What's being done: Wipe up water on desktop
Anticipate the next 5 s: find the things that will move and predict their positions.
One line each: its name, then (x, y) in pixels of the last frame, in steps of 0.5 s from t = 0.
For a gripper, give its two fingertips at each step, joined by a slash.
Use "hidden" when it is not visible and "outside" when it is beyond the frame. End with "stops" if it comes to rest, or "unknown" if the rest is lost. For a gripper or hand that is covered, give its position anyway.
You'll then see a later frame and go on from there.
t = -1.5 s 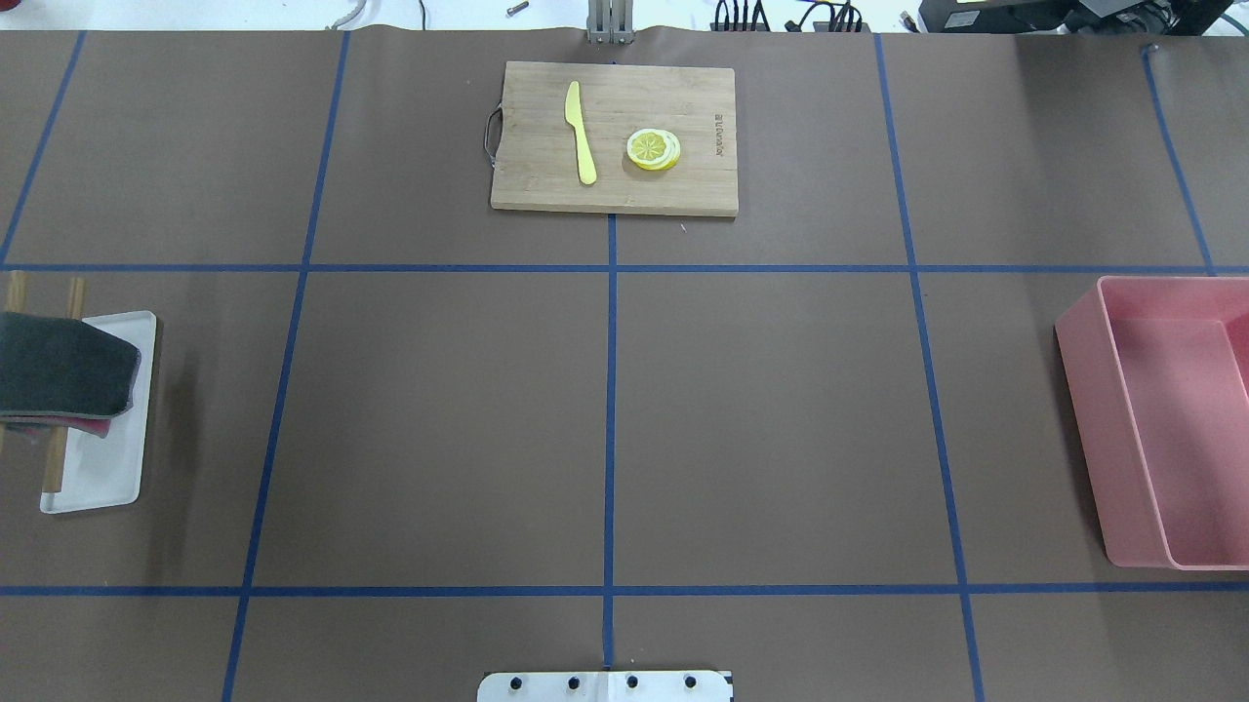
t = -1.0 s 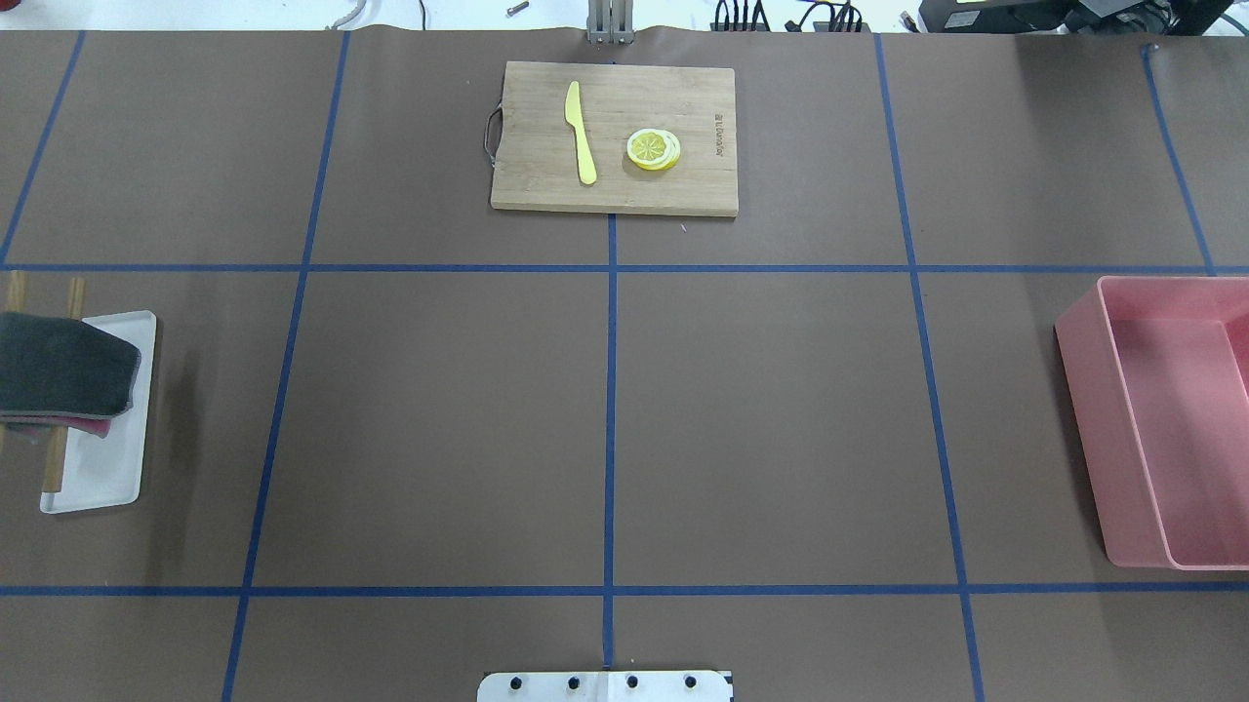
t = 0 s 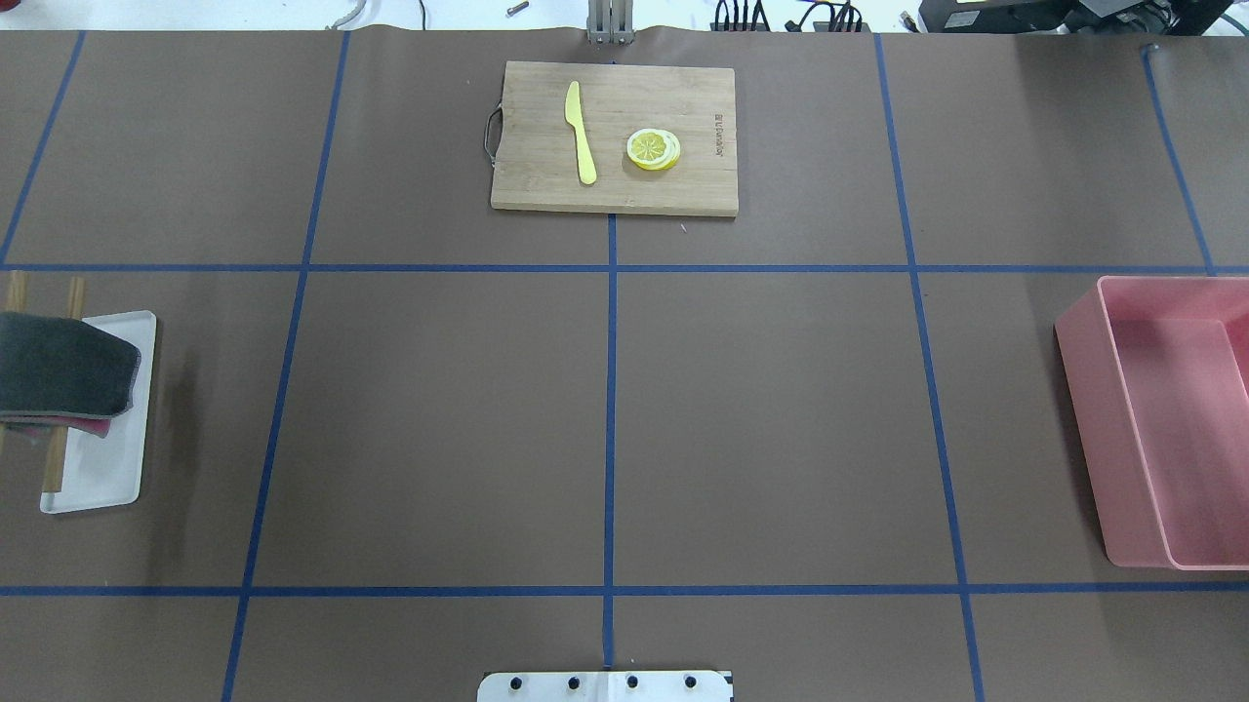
dark gray cloth: (60, 371) (60, 371) (60, 371) (60, 371) (60, 371) (60, 376) (60, 388) (59, 398) (54, 404) (59, 392) (167, 296)
robot's left gripper: outside outside outside outside/(27, 278) outside/(56, 308) outside/(59, 333) outside/(44, 355) outside/(17, 378) outside outside (103, 265)/(103, 265)

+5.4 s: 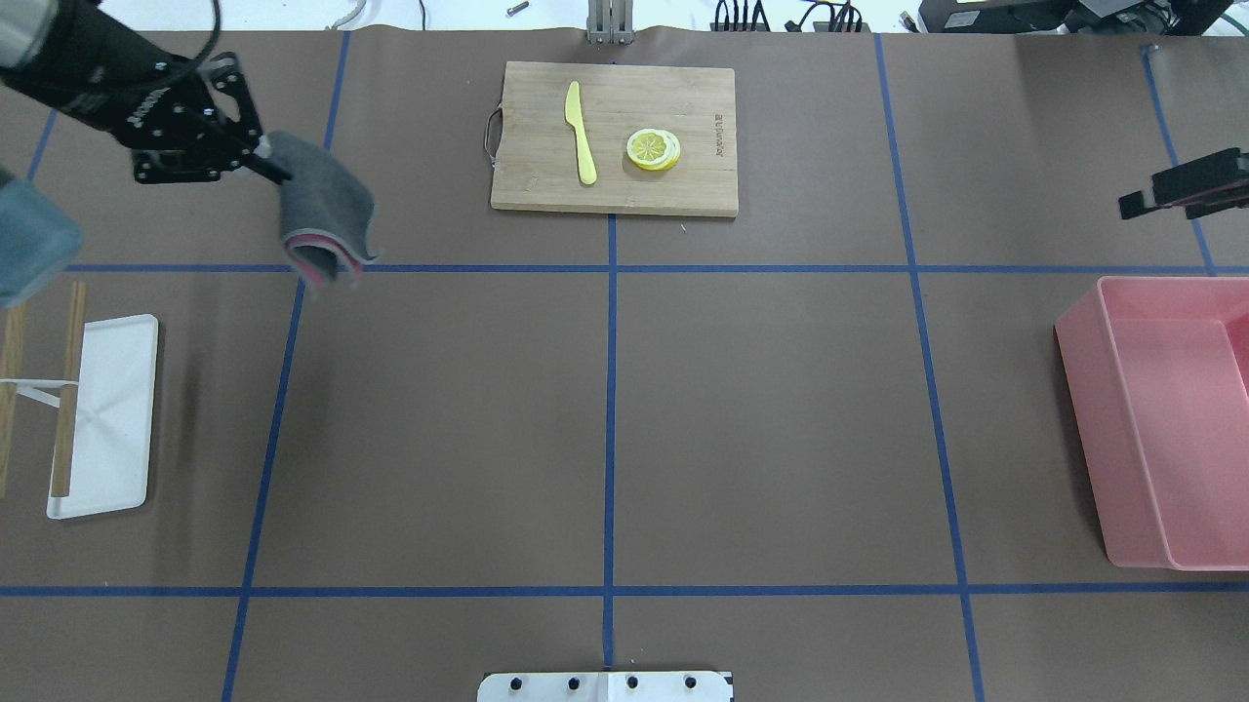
dark gray cloth: (324, 209) (477, 226) (630, 244) (681, 267) (689, 275) (687, 278) (667, 326) (641, 388) (653, 430) (755, 433) (887, 418)
robot's left gripper: (274, 180)/(275, 180) (521, 168)/(522, 168) (653, 209)/(653, 208) (687, 226)/(687, 226) (694, 232)/(694, 231) (694, 232)/(695, 231) (654, 218)/(693, 176) (446, 138)/(508, 52) (220, 116)/(289, 62) (123, 118)/(196, 82) (53, 105)/(133, 81)
robot's right gripper: (1115, 211)/(1176, 210) (901, 238)/(967, 220) (710, 303)/(783, 267) (669, 327)/(741, 286) (683, 311)/(725, 285) (696, 299)/(700, 297) (686, 322)/(690, 320) (632, 400)/(637, 400) (625, 457)/(630, 458) (755, 441)/(760, 442) (914, 427)/(919, 428)

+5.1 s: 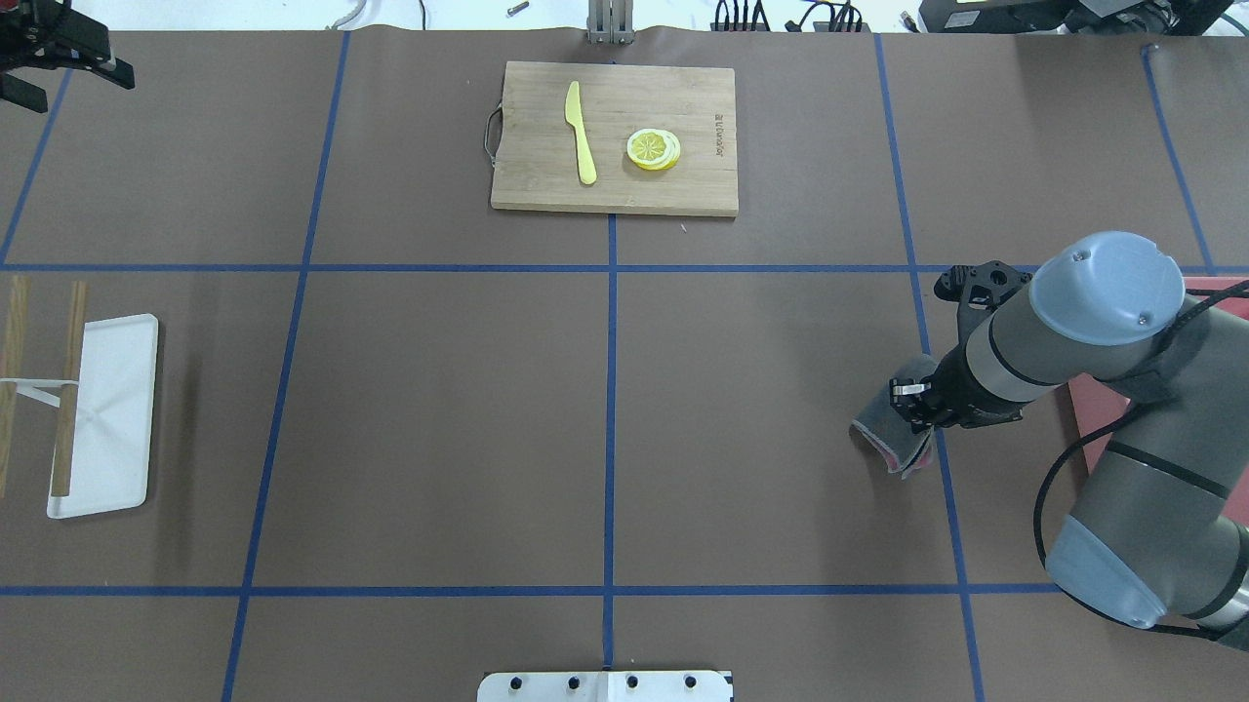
dark gray cloth: (898, 417) (742, 426) (751, 407) (885, 391) (851, 389) (816, 387) (992, 341) (1169, 326) (1216, 368) (1191, 425) (1185, 433)
robot's left gripper: (41, 103)/(121, 82) outside/(26, 112) outside outside outside outside outside stops
robot's right gripper: (906, 426)/(911, 427) (704, 415)/(709, 416) (766, 399)/(770, 400) (903, 395)/(907, 396) (709, 410)/(713, 411) (828, 386)/(832, 386) (993, 335)/(998, 336) (1200, 335)/(1205, 336) outside outside outside

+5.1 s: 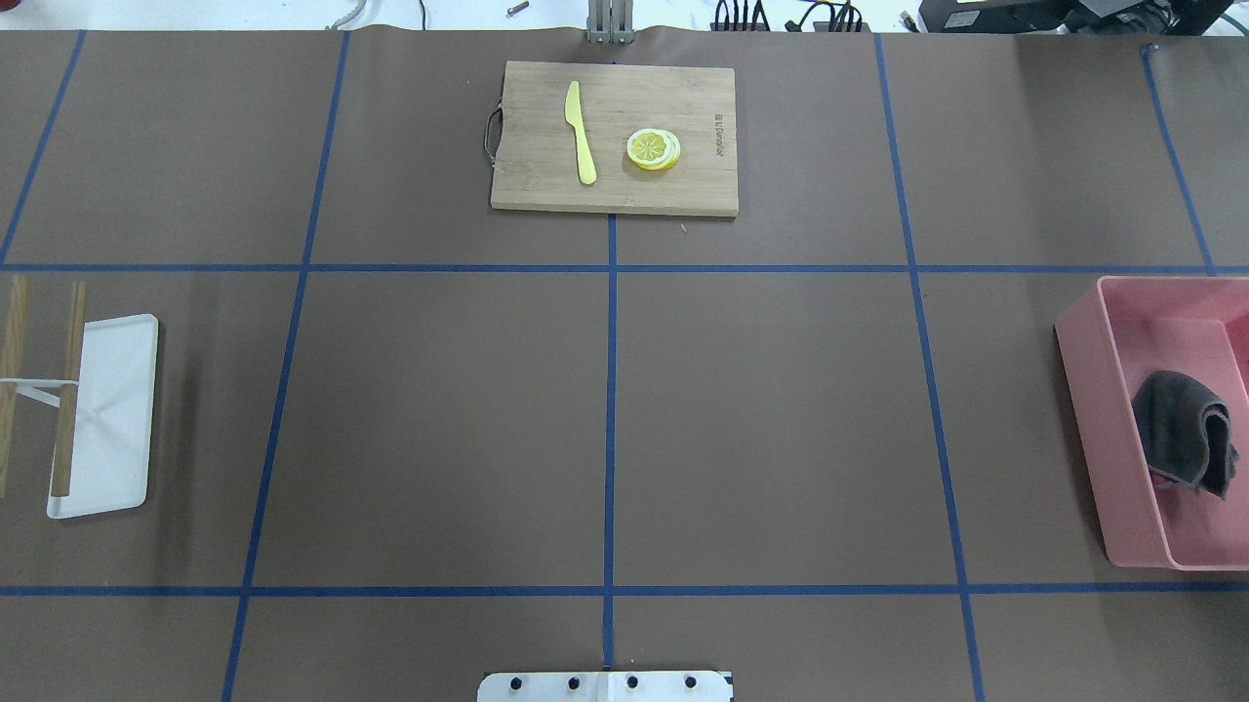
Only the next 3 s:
robot's right gripper: outside (1235, 295)/outside outside outside outside outside outside

